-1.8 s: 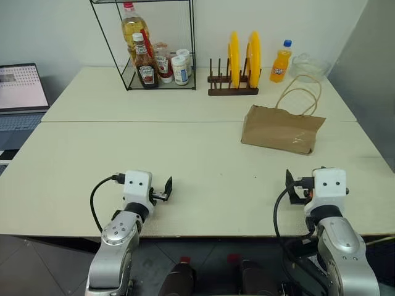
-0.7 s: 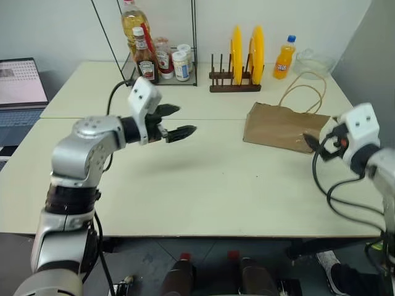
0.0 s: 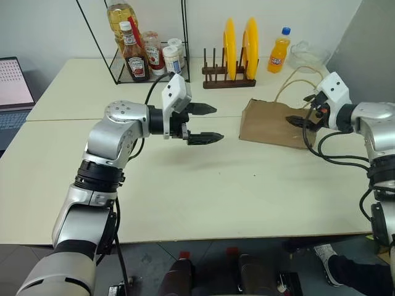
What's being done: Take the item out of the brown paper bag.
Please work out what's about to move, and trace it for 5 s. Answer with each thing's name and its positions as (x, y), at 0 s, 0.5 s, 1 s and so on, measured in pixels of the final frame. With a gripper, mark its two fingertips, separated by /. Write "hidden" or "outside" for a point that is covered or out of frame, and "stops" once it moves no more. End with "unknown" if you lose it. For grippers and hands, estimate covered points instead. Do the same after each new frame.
brown paper bag: (281, 120) (280, 121) (276, 119) (276, 115) (278, 113) (278, 113) (281, 121) stops
left gripper: (224, 136)/(217, 110) (219, 136)/(210, 111) (216, 135)/(207, 109) (215, 134)/(205, 108) (215, 134)/(205, 108) (215, 135)/(206, 109) (216, 135)/(207, 110) (217, 136)/(208, 111) (218, 136)/(209, 111) stops
right gripper: (285, 118)/(303, 99) (286, 109)/(288, 105) (280, 101)/(282, 99) (278, 93)/(280, 90) (281, 87)/(282, 85) (280, 85)/(282, 82) (286, 106)/(289, 101) (288, 116)/(297, 104) (288, 118)/(301, 100) (291, 128)/(305, 109) (295, 127)/(300, 121)

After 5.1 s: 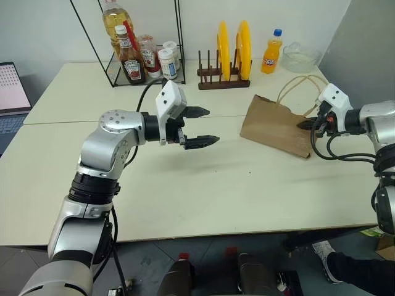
brown paper bag: (281, 124) (242, 113) (197, 128) (190, 130) (192, 133) (191, 140) (188, 148) (187, 166) (187, 176) (188, 175) (189, 168)
left gripper: (220, 138)/(210, 112) (193, 144)/(181, 121) (169, 156)/(149, 136) (166, 157)/(144, 137) (159, 136)/(140, 117) (157, 141)/(146, 120) (156, 154)/(155, 130) (158, 181)/(166, 154) (166, 211)/(183, 182) (192, 204)/(202, 186) (210, 164)/(211, 159)
right gripper: (296, 126)/(299, 123) (257, 113)/(260, 111) (213, 126)/(215, 123) (207, 129)/(210, 119) (240, 124)/(248, 103) (248, 131)/(263, 111) (249, 142)/(270, 126) (247, 146)/(269, 130) (244, 158)/(262, 140) (248, 186)/(262, 162) (243, 201)/(247, 173)

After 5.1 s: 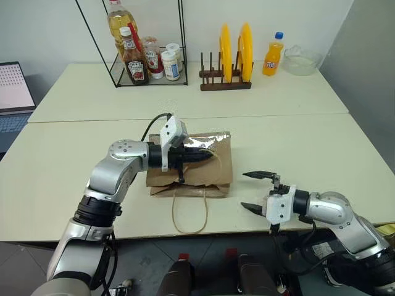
brown paper bag: (189, 166) (191, 163) (191, 163) (187, 168) (185, 168) (187, 165) (190, 160) (193, 155) (192, 154) (190, 152) (191, 150)
left gripper: (212, 155)/(212, 152) (210, 145)/(209, 142) (209, 144)/(208, 141) (208, 155)/(207, 153) (208, 158)/(208, 156) (208, 143)/(207, 141) (206, 117)/(205, 115) (204, 92)/(203, 89) stops
right gripper: (241, 203)/(243, 174) (220, 210)/(219, 184) (217, 212)/(210, 191) (201, 205)/(193, 188) (192, 201)/(190, 195) (194, 201)/(192, 196) (200, 202)/(195, 195) (206, 204)/(198, 193) (228, 185)/(227, 164) (202, 153)/(208, 137) (173, 155)/(175, 146)

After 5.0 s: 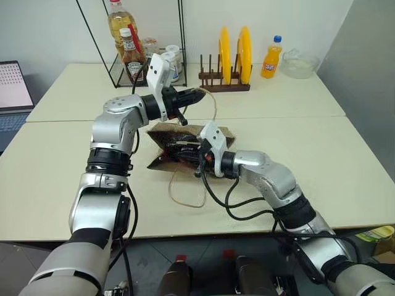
brown paper bag: (191, 150) (193, 149) (196, 151) (200, 154) (197, 150) (195, 149) (196, 151) (197, 151) (196, 151) (199, 150) (199, 149)
cola bottle with red label: (191, 155) (191, 154) (193, 157) (194, 158) (195, 157) (196, 150) (196, 156) (198, 156) (220, 151) (271, 141) (302, 144)
right gripper: (173, 155)/(175, 146) (183, 160)/(187, 146) (188, 163)/(192, 148) (189, 165)/(194, 150) (194, 163)/(197, 149) (193, 157)/(196, 143) (194, 163)/(198, 149) (199, 163)/(202, 148) (224, 160)/(229, 145) (271, 150)/(282, 136) (297, 153)/(311, 139)

